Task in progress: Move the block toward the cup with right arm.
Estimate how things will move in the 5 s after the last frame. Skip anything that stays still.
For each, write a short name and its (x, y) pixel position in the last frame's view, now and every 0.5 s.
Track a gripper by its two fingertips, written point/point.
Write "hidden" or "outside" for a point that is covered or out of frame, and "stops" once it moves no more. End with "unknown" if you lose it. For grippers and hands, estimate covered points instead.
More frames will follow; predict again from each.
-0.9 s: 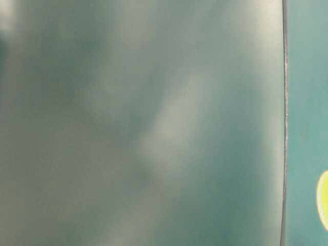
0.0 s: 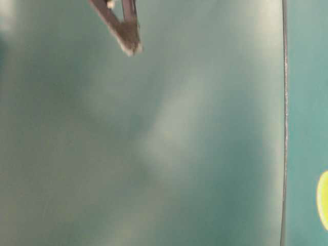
robot's right gripper: (130, 44)/(133, 50) (146, 108)/(151, 115) (210, 204)/(202, 193) outside outside outside outside outside outside outside outside

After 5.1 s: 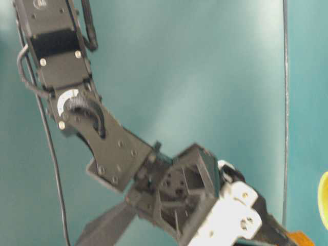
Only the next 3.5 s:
orange block: (298, 245) (289, 212) (282, 205) (275, 204) stops
robot's right gripper: outside/(275, 242) (287, 229)/(273, 201) (269, 220)/(260, 193) (268, 221)/(259, 194) (269, 220)/(260, 194) (271, 219)/(261, 193) stops

